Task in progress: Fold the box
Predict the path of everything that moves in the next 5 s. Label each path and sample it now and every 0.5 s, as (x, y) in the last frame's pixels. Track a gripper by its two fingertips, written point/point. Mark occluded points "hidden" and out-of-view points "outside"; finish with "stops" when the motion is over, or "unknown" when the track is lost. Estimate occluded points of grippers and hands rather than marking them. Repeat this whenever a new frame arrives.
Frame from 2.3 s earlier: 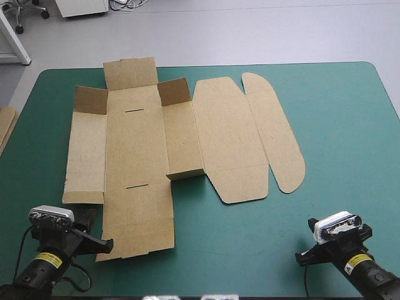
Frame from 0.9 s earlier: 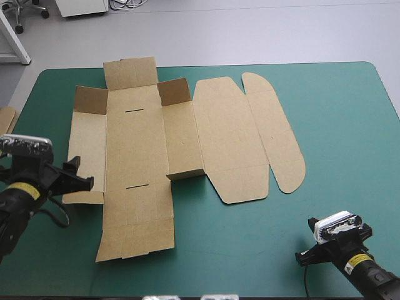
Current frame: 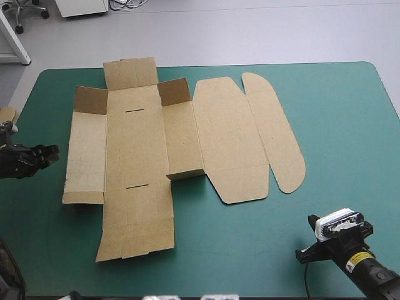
brown cardboard box: (175, 152) (175, 152) (177, 152) (185, 155) (192, 158) (203, 162) (217, 168) (230, 174) (240, 183) (242, 194) (244, 204)
left gripper: (57, 148)/(58, 157) (75, 156)/(75, 162) (91, 161)/(90, 165) (103, 150)/(101, 154) (114, 139)/(113, 142) (132, 127)/(131, 131) (159, 115)/(158, 119) (186, 102)/(186, 108) (203, 100)/(203, 106) (205, 114)/(205, 120) (208, 124)/(206, 132)
right gripper: (310, 216)/(334, 211) (311, 212)/(335, 208) (312, 209)/(337, 204) (314, 206)/(340, 202) (317, 202)/(343, 199) (322, 200)/(348, 196) (332, 199)/(358, 195) (341, 198)/(368, 194) (346, 195)/(372, 189) (344, 188)/(366, 180) (342, 170)/(361, 159)

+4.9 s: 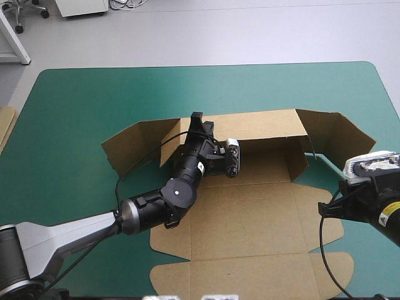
brown cardboard box: (244, 203) (246, 206) (246, 207) (246, 207) (240, 208) (236, 209) stops
right gripper: (342, 183)/(362, 173) (345, 124)/(358, 110) (342, 108)/(351, 95) (336, 118)/(342, 111) (334, 137)/(337, 132) (322, 162)/(324, 158) (312, 168)/(313, 164) (301, 169)/(303, 165) (291, 170)/(294, 166) (289, 170)/(292, 167) (285, 168)/(287, 164)

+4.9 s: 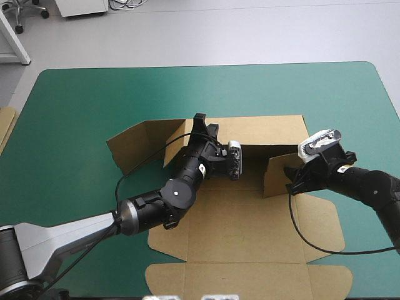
left gripper: (213, 125)/(211, 133) (211, 124)/(209, 132) (207, 123)/(206, 131) (211, 125)/(209, 133) (212, 125)/(210, 133) (212, 125)/(210, 133) (210, 124)/(208, 132) (212, 120)/(209, 145) (209, 131)/(208, 170) (188, 107)/(187, 149) (128, 95)/(128, 121)
right gripper: (284, 171)/(287, 167) (286, 160)/(288, 157) (291, 156)/(295, 153) (284, 164)/(288, 161) (286, 167)/(296, 160) (287, 163)/(300, 157) (291, 160)/(299, 157) (293, 159)/(298, 157) (291, 159)/(295, 156) stops

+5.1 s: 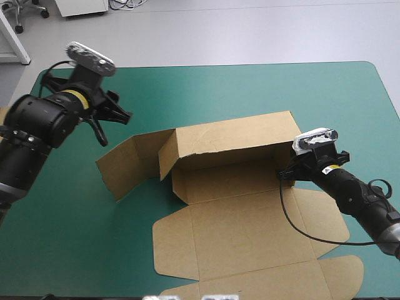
brown cardboard box: (236, 208) (231, 208) (232, 201) (233, 195) (234, 188) (232, 182) (233, 181) (238, 175) (243, 169) (242, 160) (252, 138)
left gripper: (114, 93)/(114, 114) (53, 102)/(54, 122) (54, 104)/(55, 124) (56, 106)/(58, 126) (59, 108)/(60, 128) (61, 109)/(62, 129) (62, 110)/(63, 130) (62, 110)/(63, 130) (62, 110)/(63, 130) (58, 107)/(60, 127) (67, 102)/(69, 111)
right gripper: (289, 156)/(294, 154) (286, 153)/(291, 151) (283, 140)/(288, 138) (280, 126)/(285, 125) (277, 115)/(284, 113) (273, 119)/(286, 116) (268, 125)/(284, 121) (274, 114)/(285, 111) (279, 103)/(285, 101) (282, 93)/(286, 91) (307, 72)/(311, 70)

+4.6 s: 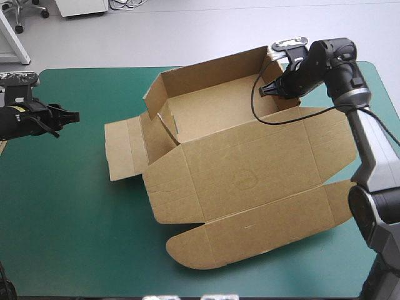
brown cardboard box: (241, 158) (254, 133) (249, 133) (244, 133) (239, 133) (244, 134) (248, 135) (250, 137) (247, 139) (243, 139) (232, 142)
left gripper: (57, 106)/(59, 126) (70, 101)/(72, 108) (80, 101)/(81, 107) (90, 102)/(91, 107) (100, 103)/(101, 107) (123, 86)/(124, 90) (146, 68)/(147, 73) (163, 58)/(163, 63) (166, 63)/(167, 70) (171, 71)/(168, 78) (175, 80)/(162, 86)
right gripper: (283, 91)/(287, 89) (313, 68)/(317, 66) (312, 67)/(317, 65) (311, 67)/(315, 65) (309, 67)/(314, 65) (306, 70)/(310, 67) (302, 72)/(307, 69) (297, 74)/(301, 71) (290, 76)/(294, 74) (285, 79)/(290, 76) (274, 85)/(278, 83)

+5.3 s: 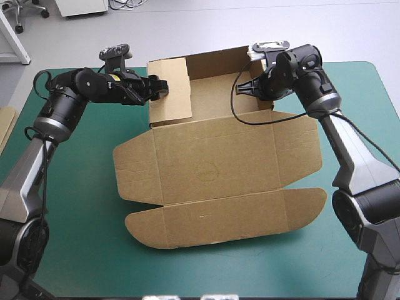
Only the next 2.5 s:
brown cardboard box: (218, 149) (207, 151) (202, 159) (200, 172) (197, 176) (199, 177)
left gripper: (168, 88)/(152, 91) (160, 103)/(141, 107) (150, 110)/(141, 111) (151, 119)/(145, 119) (151, 122)/(147, 123) (158, 122)/(143, 121)
right gripper: (261, 92)/(265, 91) (251, 94)/(255, 92) (248, 105)/(252, 103) (243, 117)/(248, 117) (241, 123)/(245, 122) (235, 124)/(251, 121)

